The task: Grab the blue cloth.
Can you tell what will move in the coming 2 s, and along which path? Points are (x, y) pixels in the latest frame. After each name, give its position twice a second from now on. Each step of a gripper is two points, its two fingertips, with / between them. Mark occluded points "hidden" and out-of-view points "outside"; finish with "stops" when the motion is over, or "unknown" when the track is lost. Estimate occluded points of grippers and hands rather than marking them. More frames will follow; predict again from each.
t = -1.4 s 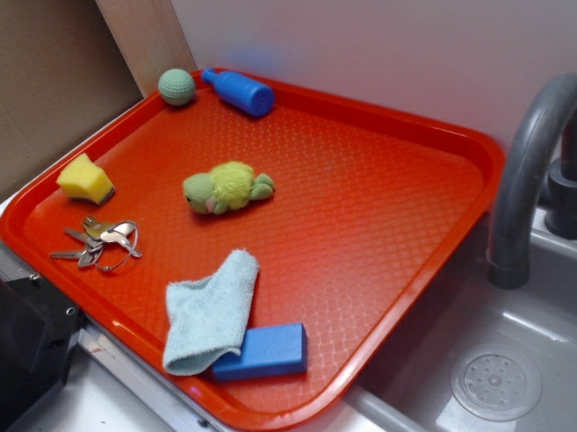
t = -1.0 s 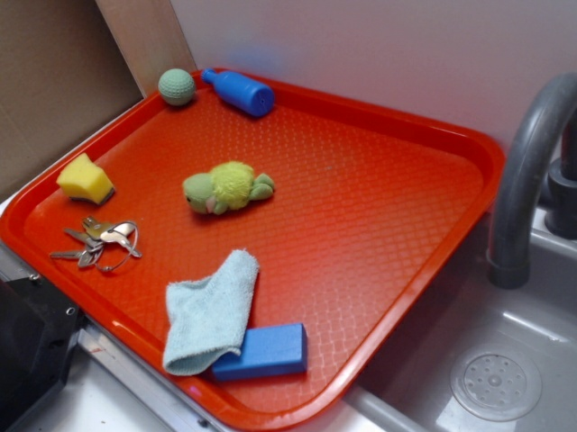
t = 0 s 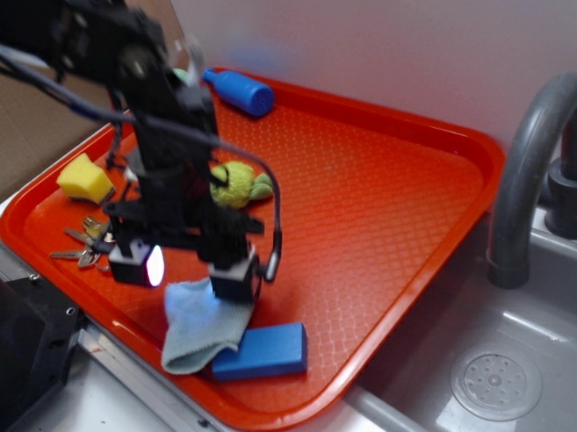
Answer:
light blue cloth: (206, 317) (203, 321) (199, 321) (196, 321) (193, 321)
robot's right gripper: (163, 266)/(240, 272) (204, 306)/(274, 318) (190, 289)/(259, 295) (206, 301)/(273, 311) (197, 309)/(248, 318)

